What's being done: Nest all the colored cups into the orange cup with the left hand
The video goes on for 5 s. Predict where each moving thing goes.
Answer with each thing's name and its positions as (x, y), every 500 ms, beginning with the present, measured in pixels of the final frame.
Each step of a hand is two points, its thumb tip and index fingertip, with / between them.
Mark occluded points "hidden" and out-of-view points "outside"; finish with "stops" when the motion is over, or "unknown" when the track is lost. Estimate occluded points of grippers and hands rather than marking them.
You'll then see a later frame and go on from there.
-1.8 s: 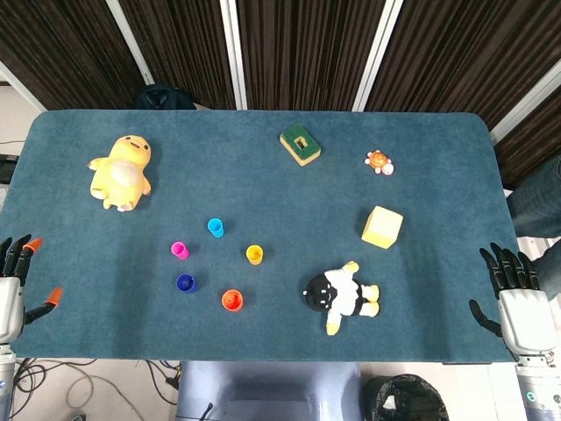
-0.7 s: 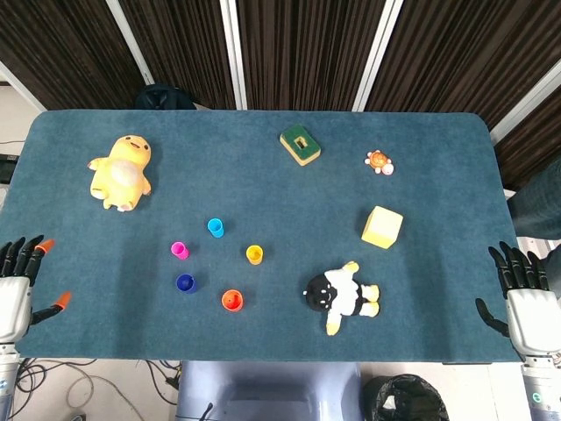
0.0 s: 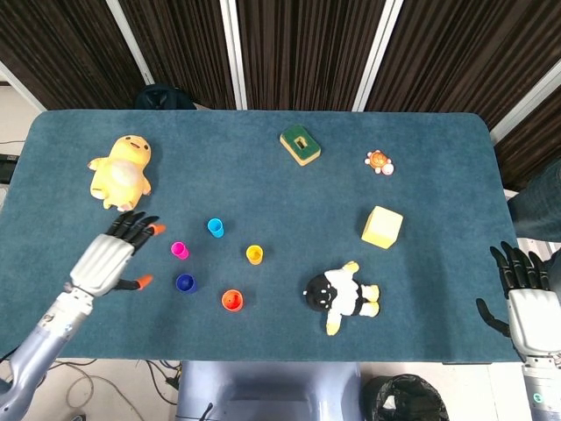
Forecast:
dark blue cup: (186, 283) (186, 283) (186, 283) (186, 283) (185, 284) (187, 281) (211, 289) (220, 294) (225, 295) (229, 296) (232, 299)
left robot hand: (151, 277)/(165, 228) (161, 291)/(183, 247) (169, 301)/(197, 262) (173, 299)/(197, 267) (177, 294)/(194, 273) (180, 289)/(195, 269) (201, 296)/(220, 275) (210, 301)/(229, 281) (215, 302)/(235, 282) (219, 304)/(239, 283) (221, 305)/(251, 274)
right robot hand: (479, 300)/(491, 247) (479, 299)/(491, 247) (480, 299)/(493, 246) (481, 298)/(495, 246) (482, 297)/(496, 246) (482, 297)/(496, 246) (481, 298)/(494, 246) (483, 298)/(498, 246) (486, 297)/(502, 245) stops

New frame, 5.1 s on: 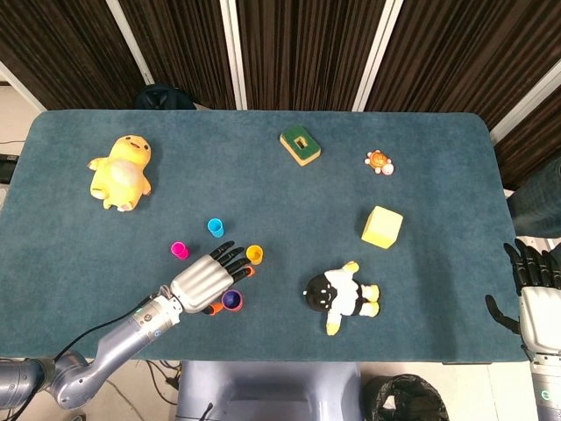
yellow cup: (254, 254) (254, 254) (254, 254) (254, 254) (255, 255) (256, 254) (251, 264) (233, 287) (226, 301) (232, 301) (232, 300)
left robot hand: (222, 305)/(253, 272) (218, 273)/(244, 236) (236, 262)/(260, 227) (250, 264)/(271, 238) (251, 264)/(270, 243) (252, 262)/(270, 243) (245, 272)/(264, 253) (226, 294)/(247, 276) (219, 308)/(240, 290) (225, 308)/(246, 292) (225, 307)/(257, 279)

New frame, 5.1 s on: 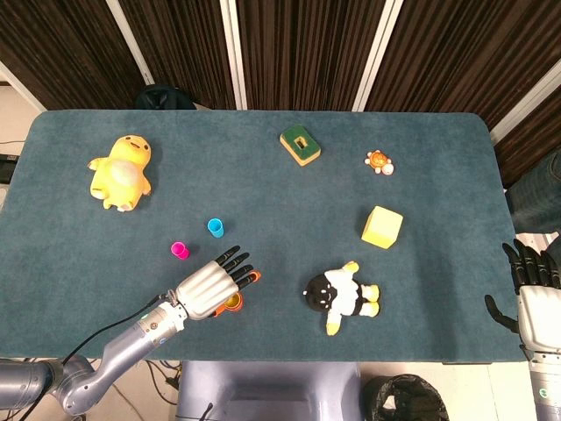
light blue cup: (216, 227) hidden (216, 227) (216, 227) (216, 228) (217, 230) (221, 234) (226, 260) (230, 288) (232, 298) (232, 300)
left robot hand: (224, 307)/(259, 275) (217, 263)/(243, 227) (213, 239)/(232, 203) (209, 237)/(224, 208) (211, 239)/(222, 215) (213, 238)/(223, 219) (217, 242)/(228, 223) (220, 268)/(235, 249) (223, 296)/(242, 277) (225, 305)/(245, 287) (223, 306)/(249, 281)

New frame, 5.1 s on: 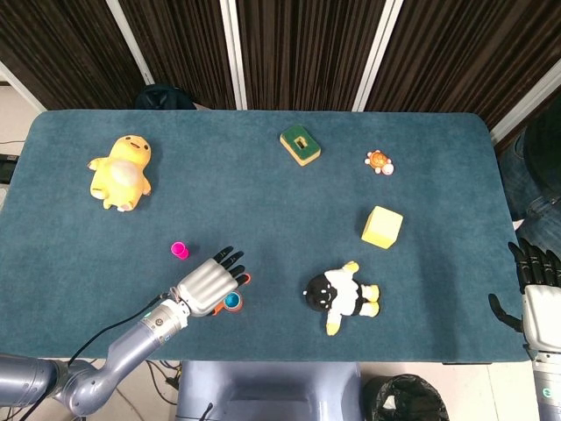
pink cup: (180, 250) (180, 250) (180, 250) (180, 250) (181, 250) (184, 249) (191, 249) (215, 265) (231, 287) (231, 293) (231, 296)
left robot hand: (223, 305)/(250, 279) (217, 296)/(248, 263) (175, 269)/(195, 234) (170, 257)/(185, 228) (175, 254)/(186, 237) (179, 254)/(189, 237) (186, 255)/(196, 237) (209, 270)/(220, 253) (224, 292)/(237, 275) (224, 297)/(238, 279) (221, 301)/(246, 271)

